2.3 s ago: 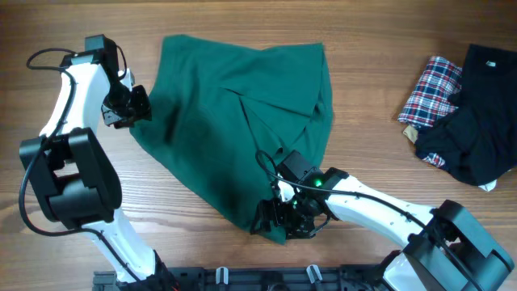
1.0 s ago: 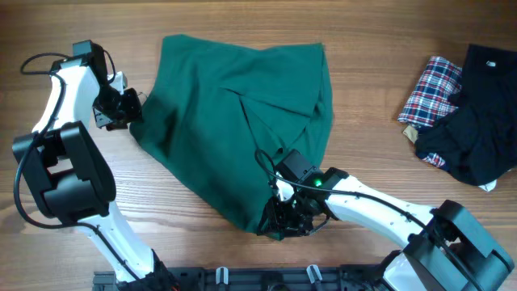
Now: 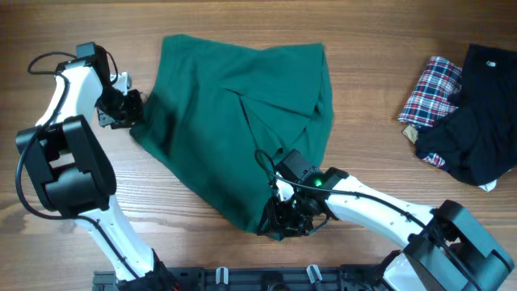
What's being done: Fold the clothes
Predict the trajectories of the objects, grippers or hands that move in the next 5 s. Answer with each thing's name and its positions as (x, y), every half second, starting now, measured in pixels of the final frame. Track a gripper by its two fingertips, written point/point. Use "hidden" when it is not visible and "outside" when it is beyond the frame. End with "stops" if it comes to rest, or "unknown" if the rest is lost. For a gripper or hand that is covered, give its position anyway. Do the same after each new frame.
green shorts: (239, 126) (239, 125) (242, 114) (246, 109) (248, 107) (248, 107) (249, 108) (250, 112) (250, 122) (252, 136) (254, 146)
robot's left gripper: (134, 125)/(145, 122) (146, 127)/(146, 127) (152, 111)/(152, 111) (140, 117)/(149, 112) (151, 150)/(167, 138) (159, 140)/(172, 129) (172, 137)/(173, 136) (169, 142)/(169, 142) (156, 164)/(156, 164) (143, 176)/(143, 175) (134, 175)/(155, 159)
robot's right gripper: (259, 234)/(272, 236) (265, 234)/(265, 234) (298, 167)/(298, 167) (325, 128)/(325, 128) (325, 129)/(326, 129) (325, 132)/(326, 132) (325, 132)/(325, 132) (325, 131)/(325, 131) (337, 161)/(338, 161) (355, 194)/(358, 196) (333, 154)/(370, 167)

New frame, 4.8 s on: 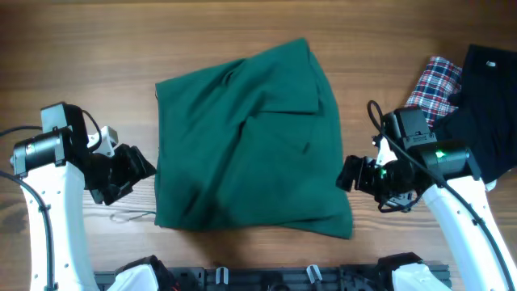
green shorts: (254, 146) (254, 146) (254, 146) (254, 146) (254, 146) (254, 146) (254, 146) (260, 145) (274, 142) (281, 142) (285, 142)
robot's left gripper: (133, 187)/(154, 171) (133, 134)/(149, 122) (178, 120)/(194, 112) (179, 118)/(196, 109) (179, 118)/(197, 109) (177, 120)/(196, 111) (178, 119)/(194, 112) (178, 118)/(194, 111) (177, 119)/(194, 111) (224, 109)/(224, 109) (219, 109)/(219, 109)
robot's right gripper: (338, 183)/(377, 197) (311, 114)/(344, 122) (296, 93)/(325, 98) (301, 101)/(315, 103) (314, 102)/(315, 102) (349, 89)/(349, 89) (285, 151)/(286, 151) (295, 160)/(295, 160) (336, 148)/(336, 148) (319, 153)/(319, 153) (325, 161)/(325, 161)

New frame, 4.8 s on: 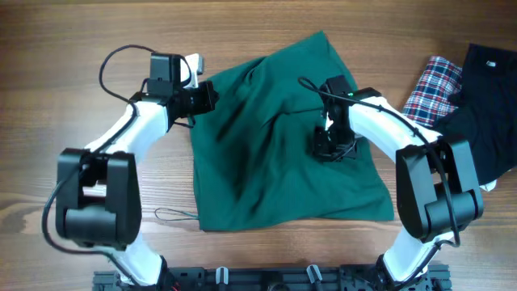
green shorts: (285, 142) (285, 142) (285, 142) (278, 141) (271, 141) (266, 140) (267, 141) (262, 149) stops
robot's left gripper: (217, 97)/(217, 97) (203, 100)/(203, 100) (193, 95)/(193, 95) (158, 95)/(167, 90) (175, 139)/(185, 133) (222, 214)/(224, 213) (214, 227)/(214, 227) (192, 242)/(192, 241) (188, 191)/(189, 190) (196, 115)/(196, 115) (193, 81)/(193, 81)
robot's right gripper: (323, 160)/(324, 160) (327, 164)/(328, 164) (337, 170)/(337, 170) (340, 171)/(343, 171) (331, 153)/(340, 154) (328, 151)/(329, 151) (332, 155)/(332, 155) (344, 153)/(345, 153) (327, 100)/(329, 101) (299, 60)/(299, 60) (302, 78)/(303, 78)

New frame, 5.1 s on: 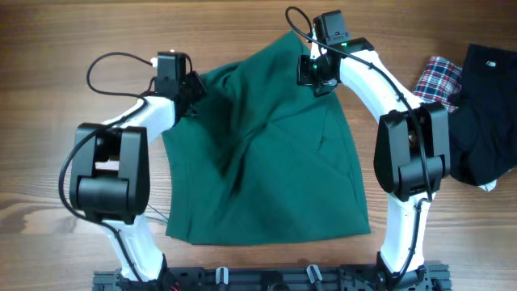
robot's left gripper: (196, 87)/(196, 87) (175, 87)/(176, 87) (166, 80)/(167, 80) (160, 79)/(162, 78) (220, 84)/(221, 84) (193, 79)/(193, 78) (171, 73)/(188, 65) (157, 91)/(183, 78) (160, 86)/(184, 74) (169, 92)/(190, 80) (181, 91)/(197, 83)
robot's right gripper: (303, 78)/(303, 78) (310, 89)/(310, 89) (324, 91)/(324, 91) (335, 94)/(336, 94) (336, 95)/(337, 95) (337, 95)/(337, 95) (336, 91)/(355, 96) (316, 33)/(352, 34) (299, 38)/(330, 41) (299, 48)/(329, 50) (312, 51)/(322, 52)

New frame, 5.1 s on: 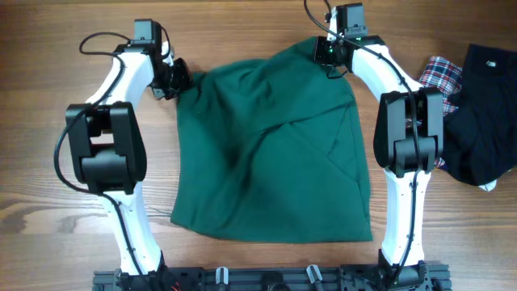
green shorts: (271, 147) (271, 147) (271, 147) (271, 147) (271, 147) (271, 148) (271, 148) (271, 158) (271, 170) (272, 178) (273, 189)
robot's left gripper: (184, 90)/(193, 86) (188, 88)/(188, 88) (188, 88)/(188, 88) (188, 88)/(188, 88) (188, 88)/(188, 88) (188, 90)/(188, 90) (189, 82)/(189, 82) (190, 105)/(190, 104) (187, 129)/(187, 129) (200, 150)/(200, 150) (205, 168)/(205, 168)
robot's right gripper: (317, 52)/(321, 52) (322, 48)/(323, 48) (311, 28)/(336, 28) (300, 37)/(325, 37) (313, 44)/(316, 44) (322, 46)/(322, 46) (330, 41)/(330, 41) (338, 70)/(338, 70) (353, 98)/(354, 98) (340, 135)/(340, 135) (350, 167)/(350, 167)

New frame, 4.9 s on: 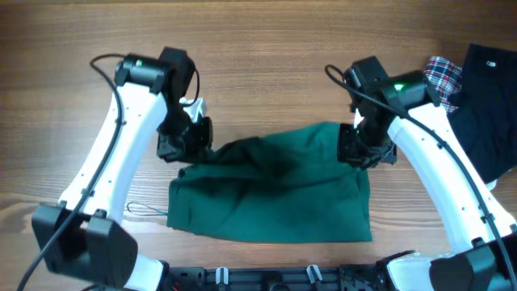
robot's left gripper: (205, 161)/(205, 161) (198, 193)/(202, 192) (187, 177)/(207, 173) (229, 160)/(230, 160) (253, 190)/(253, 190) (243, 212)/(243, 212) (182, 214)/(210, 204) (191, 222)/(214, 210) (197, 238)/(197, 238) (188, 237)/(194, 234) (171, 211)/(178, 207)
robot's right gripper: (352, 161)/(352, 161) (346, 187)/(352, 188) (330, 169)/(362, 176) (321, 156)/(346, 160) (323, 153)/(340, 155) (325, 149)/(345, 153) (338, 140)/(361, 146) (337, 141)/(361, 146) (342, 143)/(348, 144) (338, 149)/(350, 152) (307, 160)/(309, 161)

